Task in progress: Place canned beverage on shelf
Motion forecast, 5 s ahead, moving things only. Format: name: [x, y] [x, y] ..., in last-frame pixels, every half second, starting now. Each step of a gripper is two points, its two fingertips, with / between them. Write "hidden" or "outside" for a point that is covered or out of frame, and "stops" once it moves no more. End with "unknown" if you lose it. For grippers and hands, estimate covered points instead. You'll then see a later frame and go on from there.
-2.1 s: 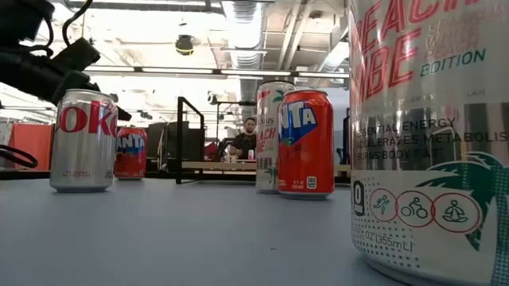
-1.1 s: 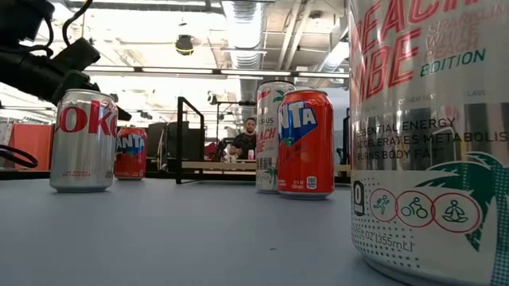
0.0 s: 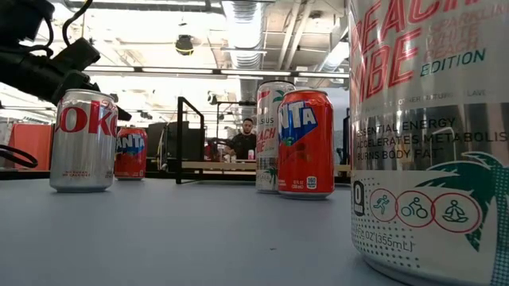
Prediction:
robot's left gripper: [130, 117]/[130, 117] [130, 117]/[130, 117] [131, 115]/[131, 115] [137, 101]/[137, 101] [141, 44]/[141, 44] [138, 19]/[136, 17] [135, 43]/[124, 28] [129, 73]/[106, 60] [117, 99]/[93, 93] [115, 108]/[91, 104] [120, 84]/[104, 72]
robot's right gripper: [428, 131]/[428, 131] [427, 131]/[427, 131] [423, 121]/[423, 121] [407, 43]/[407, 43] [384, 3]/[384, 3] outside outside outside [388, 5]/[388, 5] [384, 10]/[384, 10] [382, 14]/[382, 14]

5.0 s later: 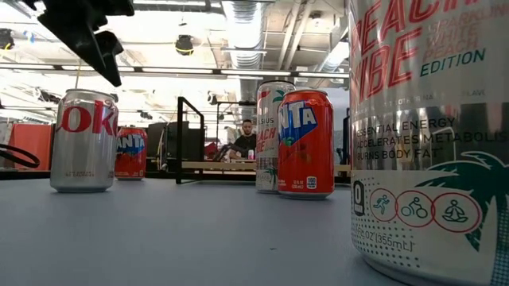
silver Diet Coke can: [85, 141] [85, 141] [86, 141] [88, 141] [81, 140] [81, 140] [156, 146] [186, 159] [204, 168] [205, 168] [205, 158]
robot's left gripper: [120, 84]/[104, 72] [115, 94]/[92, 83] [113, 106]/[88, 101] [104, 121]/[79, 120] [95, 123]/[71, 122] [113, 100]/[91, 94] [136, 85]/[127, 81] [151, 86]/[145, 83] [186, 124]/[175, 121] [188, 181]/[175, 176] [184, 184]/[168, 184]

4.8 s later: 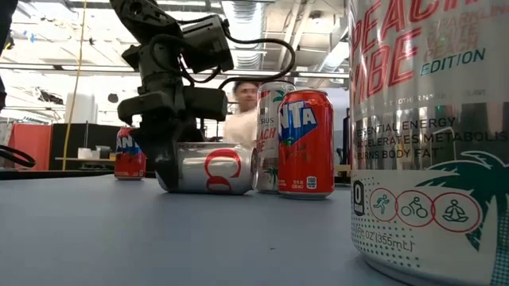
silver Diet Coke can: [207, 168] [202, 145] [172, 58] [160, 17] [167, 39] [162, 53] [159, 61] [160, 65] [170, 61] [213, 34] [241, 47]
robot's left gripper: [184, 191]/[168, 190] [186, 164]/[168, 159] [192, 98]/[173, 79] [174, 52]/[156, 25] [180, 81]/[157, 60] [172, 97]/[147, 79] [168, 106]/[142, 91] [170, 108]/[145, 93] [170, 105]/[142, 88] [155, 109]/[130, 96] [153, 132]/[138, 130]
robot's right gripper: [384, 20]/[384, 20] [384, 20]/[384, 20] [375, 25]/[375, 25] outside outside/[245, 6] [213, 8]/[204, 20] [181, 41]/[175, 45] [171, 54]/[170, 53] [182, 59]/[179, 59] [226, 18]/[223, 25] [248, 43]/[251, 50]

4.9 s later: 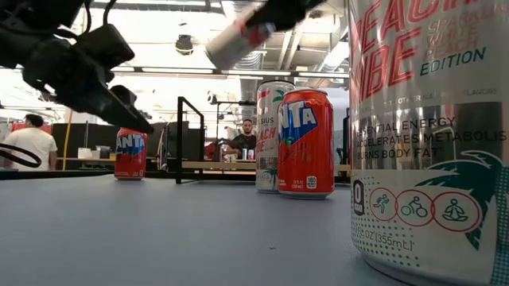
silver Diet Coke can: [240, 38] [243, 83] hidden hidden hidden hidden hidden hidden hidden hidden hidden
robot's left gripper: [152, 129]/[135, 123] [155, 131]/[141, 132] [160, 124]/[145, 127] [172, 103]/[155, 109] [177, 99]/[163, 106] [178, 100]/[165, 107] [178, 100]/[163, 107] [178, 100]/[163, 107] [178, 100]/[163, 107] [178, 100]/[163, 107] [182, 92]/[167, 94]
robot's right gripper: [247, 31]/[249, 39] [242, 75]/[245, 79] [287, 113]/[288, 115] [311, 118]/[311, 122] [319, 130]/[317, 135] [319, 130]/[317, 134] [320, 135]/[318, 138] [321, 135]/[319, 140] [314, 127]/[313, 131] [303, 110]/[301, 114] [300, 50]/[295, 64]

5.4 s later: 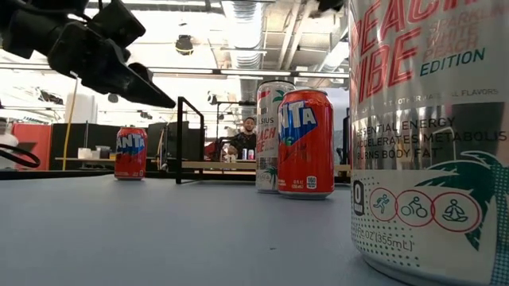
robot's left gripper: [172, 104]/[156, 99] [162, 106]/[145, 88] [159, 108]/[141, 93] [151, 117]/[132, 105] [149, 116]/[130, 103] [153, 80]/[152, 79] [153, 89]/[155, 91] [162, 70]/[171, 71] [137, 86]/[153, 86] [127, 115]/[143, 118] [128, 128]/[143, 133]
robot's right gripper: outside/[320, 13] outside/[379, 12] [362, 9]/[340, 33] [340, 22]/[325, 45] outside/[338, 32] [363, 5]/[339, 36] [363, 6]/[339, 37] [364, 9]/[340, 39] [366, 11]/[341, 41] [369, 18]/[344, 46] [371, 23]/[345, 49]

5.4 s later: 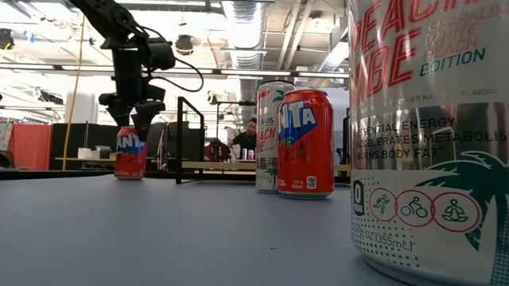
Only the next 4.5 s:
orange Fanta can: [130, 153] [131, 153] [124, 148] [112, 123] [113, 118] [123, 130] [132, 143] [133, 142] [131, 139] [125, 137]
robot's left gripper: [129, 134]/[142, 140] [123, 137]/[135, 141] [113, 131]/[127, 134] [110, 104]/[121, 101] [130, 91]/[134, 81] [140, 119]/[140, 120] [137, 123]/[136, 122] [140, 123]/[136, 120] [142, 124]/[135, 118] [151, 110]/[143, 98]

